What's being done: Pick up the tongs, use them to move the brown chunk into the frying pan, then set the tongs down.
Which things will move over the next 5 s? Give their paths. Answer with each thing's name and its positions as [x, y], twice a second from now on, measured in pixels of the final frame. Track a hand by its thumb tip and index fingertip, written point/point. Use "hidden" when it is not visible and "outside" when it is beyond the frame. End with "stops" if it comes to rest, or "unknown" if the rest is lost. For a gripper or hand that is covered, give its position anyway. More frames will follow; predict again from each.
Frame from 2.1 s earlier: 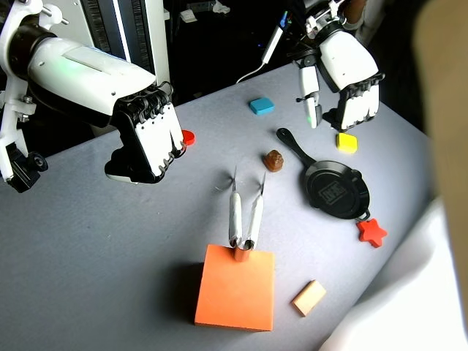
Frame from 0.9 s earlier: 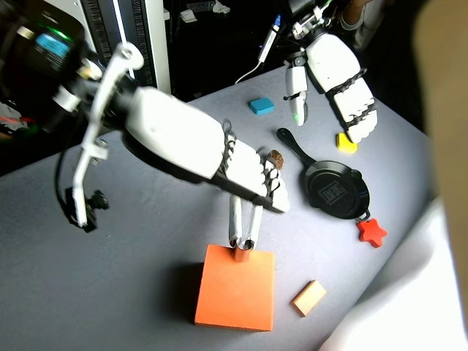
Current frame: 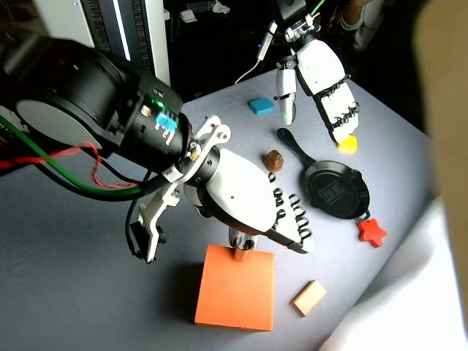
left robot hand: [223, 211]/[296, 217] [225, 216]/[292, 224] [230, 219]/[295, 225] [231, 219]/[289, 223] [235, 217]/[273, 219] [237, 213]/[272, 214] [240, 210]/[271, 210] [243, 207]/[272, 208] [243, 205]/[275, 207] [237, 202]/[275, 204] [225, 190]/[285, 199]
right robot hand: [288, 124]/[339, 143] [289, 120]/[341, 135] [289, 120]/[341, 136] [293, 122]/[348, 137] [294, 124]/[351, 140] [297, 125]/[353, 141] [299, 127]/[355, 142] stops

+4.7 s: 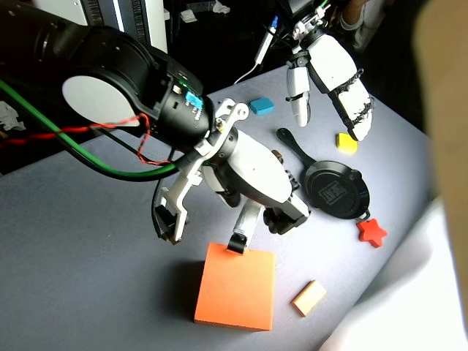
metal tongs with white handles: [253, 208] [253, 208] [253, 208] [242, 207] [237, 207] [236, 207] [236, 207] [236, 207] [236, 207] [232, 206] [228, 203]
left robot hand: [235, 200]/[276, 204] [218, 184]/[291, 196] [208, 184]/[272, 197] [193, 180]/[256, 196] [187, 182]/[245, 198] [199, 175]/[261, 192] [209, 195]/[275, 209] [215, 206]/[278, 218] [217, 211]/[267, 223] [218, 211]/[254, 219] [218, 205]/[245, 209]

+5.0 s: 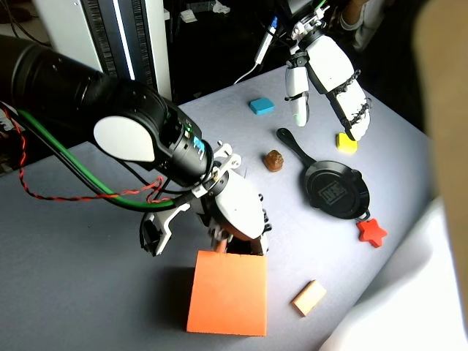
metal tongs with white handles: [228, 203] [238, 190] [252, 167] [256, 153] [251, 154] [246, 160] [245, 165] [248, 166] [258, 164] [274, 160] [290, 156]
brown chunk: [273, 161] [273, 161] hidden [273, 161] [273, 161] [273, 161] [274, 160] [275, 160] [288, 158] [309, 156] [330, 153]
left robot hand: [218, 205]/[245, 209] [227, 193]/[260, 205] [242, 168]/[275, 191] [247, 150]/[276, 179] [242, 151]/[269, 180] [236, 155]/[261, 185] [236, 161]/[260, 191] [240, 163]/[258, 189] [249, 162]/[266, 186] [264, 158]/[283, 182] [278, 154]/[300, 178]
right robot hand: [301, 125]/[355, 140] [304, 126]/[357, 140] [307, 125]/[360, 139] [316, 121]/[369, 129] [329, 113]/[380, 113] [337, 105]/[387, 99] [335, 105]/[386, 100] [334, 105]/[386, 100] stops

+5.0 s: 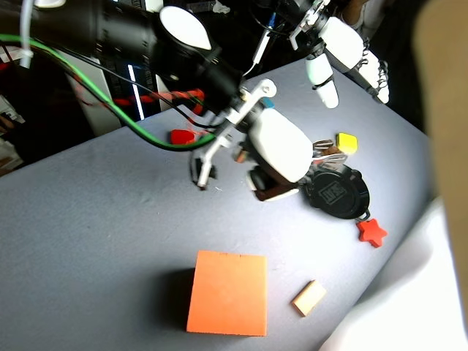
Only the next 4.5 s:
metal tongs with white handles: [290, 156] [297, 170] [304, 184] [302, 177] [291, 170] [253, 183] [234, 200] [236, 211] [235, 206] [232, 197]
brown chunk: [330, 153] [331, 166] [332, 179] [332, 184] stops
left robot hand: [278, 154]/[300, 178] [286, 167]/[308, 192] [294, 180]/[316, 206] [292, 171]/[319, 201] [281, 162]/[311, 197] [242, 174]/[270, 210] [222, 190]/[257, 225] [218, 194]/[265, 228] [208, 183]/[250, 207] [196, 170]/[229, 182]
right robot hand: [332, 108]/[384, 102] [330, 109]/[382, 103] [328, 109]/[381, 104] [328, 110]/[380, 105] [323, 113]/[375, 111] [301, 128]/[351, 143] [285, 135]/[333, 157] [282, 137]/[329, 161] [285, 136]/[324, 159] [289, 136]/[318, 157]

